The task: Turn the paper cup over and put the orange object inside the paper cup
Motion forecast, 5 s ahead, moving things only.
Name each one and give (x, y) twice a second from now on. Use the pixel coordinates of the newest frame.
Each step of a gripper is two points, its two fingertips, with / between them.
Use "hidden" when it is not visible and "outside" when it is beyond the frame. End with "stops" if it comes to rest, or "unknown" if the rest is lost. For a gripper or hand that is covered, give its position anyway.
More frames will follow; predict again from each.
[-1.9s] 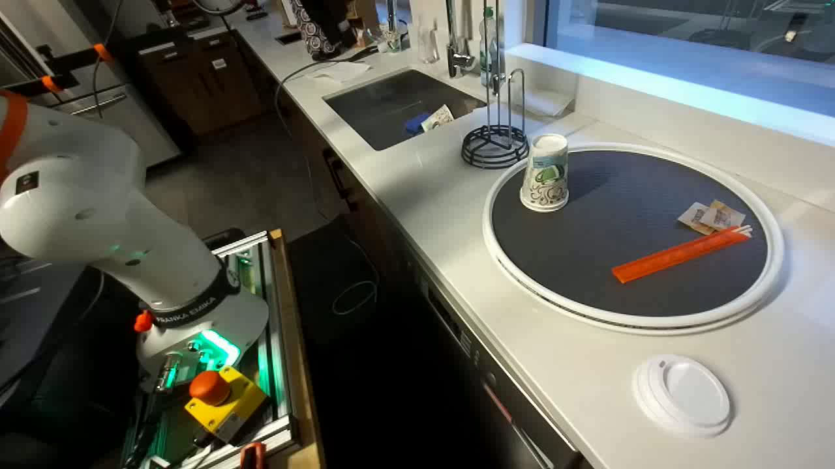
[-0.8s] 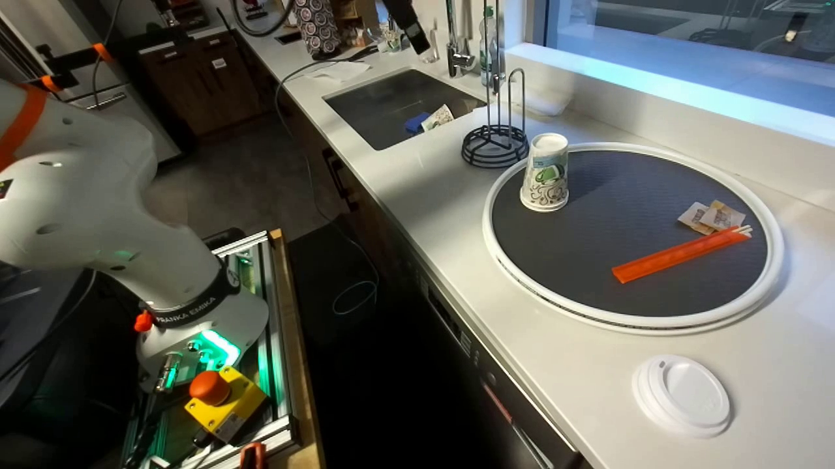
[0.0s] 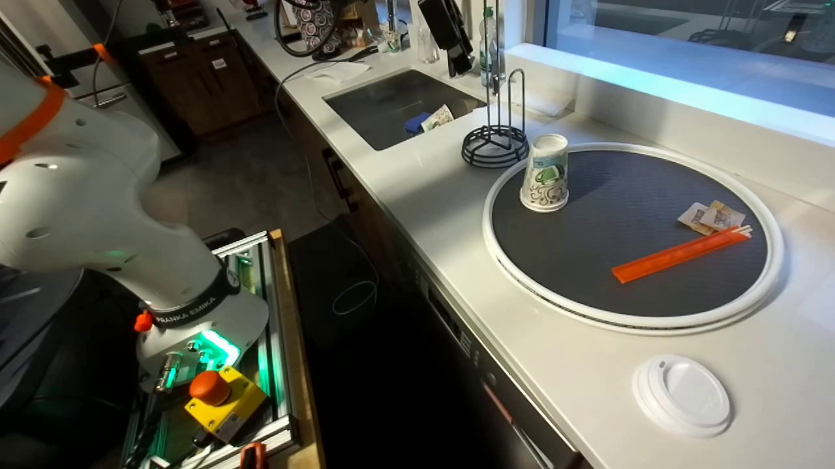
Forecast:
patterned paper cup: (545, 173) (545, 173) (545, 173) (545, 173) (547, 175) (552, 172) (556, 169) (556, 169) (556, 169) (558, 168) (568, 161)
gripper: (467, 70)/(468, 55) (495, 93)/(503, 76) (521, 122)/(519, 106) (530, 148)/(528, 129) (534, 167)/(537, 144) (539, 162)/(542, 145) (534, 165)/(541, 137) (532, 168)/(544, 139) (536, 167)/(552, 135) (545, 167)/(556, 147) (557, 154)/(558, 152)

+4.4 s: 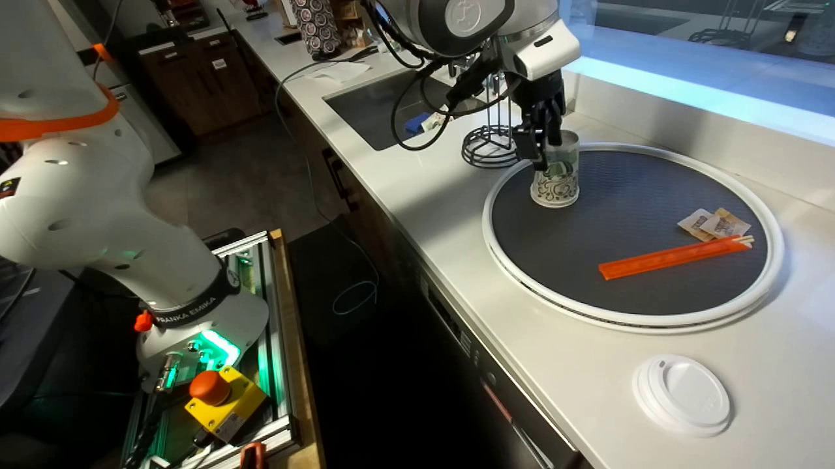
patterned paper cup: (556, 169) (566, 162) (576, 155) (584, 149) (581, 168) (577, 188) (572, 194) (565, 195) (551, 208) stops
gripper: (542, 170)/(555, 146) (554, 156)/(557, 151) (565, 149)/(566, 148) (580, 125)/(579, 124) (575, 134)/(574, 134) (571, 148)/(570, 148) (566, 159)/(563, 160) (566, 150)/(550, 158) (558, 144)/(539, 147) (549, 152)/(539, 141) (544, 166)/(542, 139)

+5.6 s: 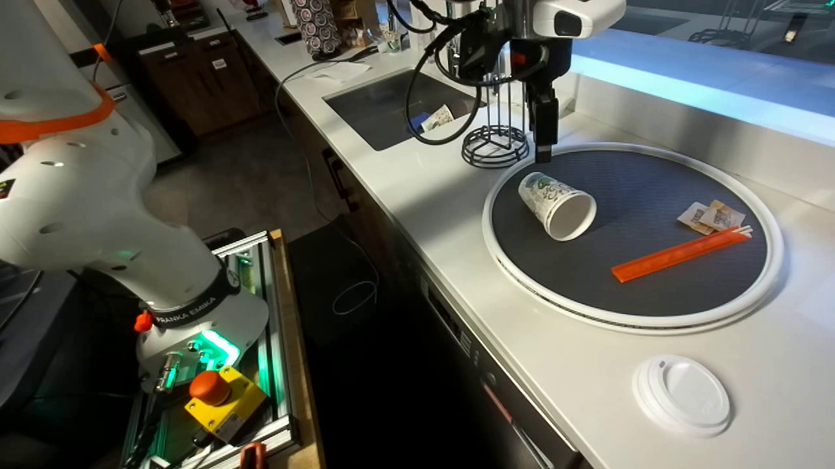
patterned paper cup: (557, 206) (556, 207) (555, 207) (555, 206) (556, 196) (557, 192) (581, 176) (602, 169) (611, 179) (605, 183) (604, 184)
orange chopstick packet: (681, 254) (681, 254) (681, 254) (681, 254) (681, 254) (688, 246) (693, 230) (695, 220) stops
small condiment sachets: (711, 218) (711, 218) (711, 218) (711, 218) (711, 218) (703, 206) (682, 189) (667, 179) stops
gripper: (543, 162)/(536, 133) (564, 182)/(548, 143) (575, 202)/(556, 162) (575, 206)/(560, 167) (580, 187)/(574, 172) (581, 169)/(580, 166) (594, 144)/(593, 141) (610, 132)/(609, 130) (608, 141)/(606, 139) (615, 150)/(601, 139) (628, 134)/(596, 109)

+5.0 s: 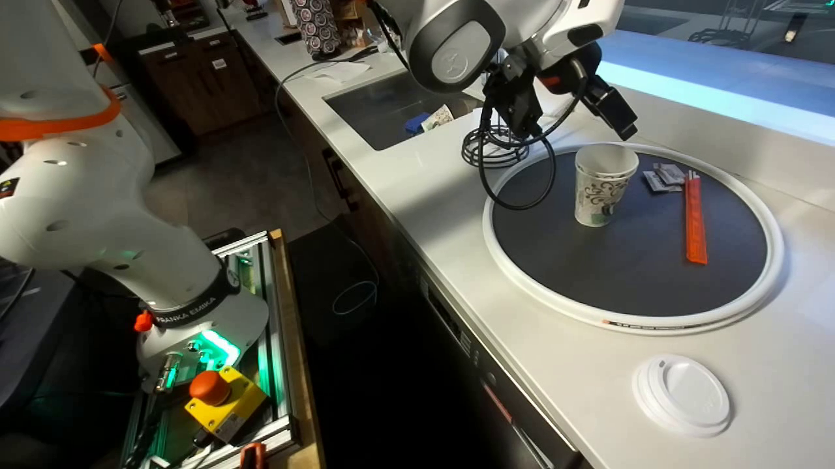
gripper: (628, 134)/(596, 109) (642, 116)/(613, 85) (645, 135)/(636, 96) (648, 145)/(648, 107) (677, 146)/(657, 107) (733, 172)/(695, 133) (749, 162)/(697, 128) (755, 176)/(684, 151) (751, 185)/(677, 167) (761, 205)/(682, 196) (725, 231)/(676, 226)

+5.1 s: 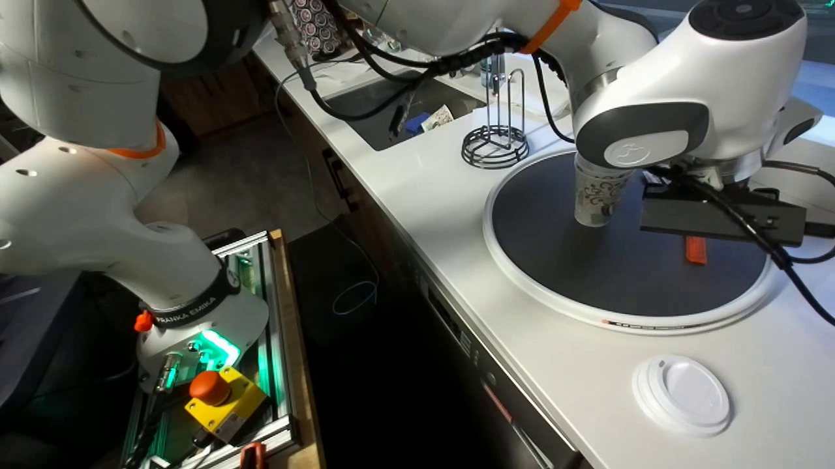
orange chopstick packet: (695, 219) (693, 217) (694, 217) (694, 218) (694, 218) (694, 218) (698, 217) (697, 217) (693, 219) (689, 211) (725, 182)
gripper: (719, 235)/(675, 231) (704, 245)/(674, 242) (692, 243)/(692, 243) (697, 238)/(697, 238) (716, 234)/(694, 232) (728, 242)/(668, 236) (707, 241)/(677, 238) (698, 244)/(697, 244) (693, 249)/(692, 249) (683, 247)/(682, 247) (728, 224)/(727, 224)

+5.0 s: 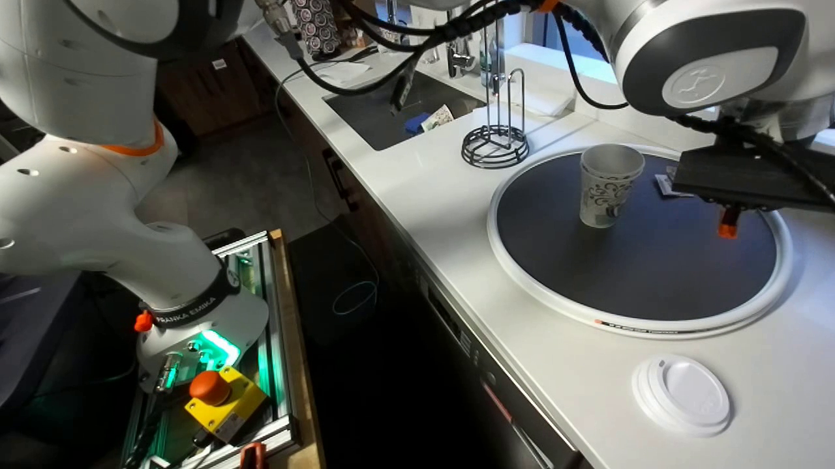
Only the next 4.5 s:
orange chopstick packet: (725, 182) (761, 141) (741, 104) (733, 102) (737, 105) (741, 118) (741, 126) (727, 124) (714, 121) (705, 113)
gripper: (728, 224)/(727, 224) (772, 185)/(771, 185) (752, 142)/(751, 142) (759, 132)/(758, 132) (778, 119)/(777, 119) (791, 116)/(791, 116) (801, 117)/(801, 118) (788, 107)/(787, 108) (764, 98)/(763, 99) (750, 85)/(750, 86)

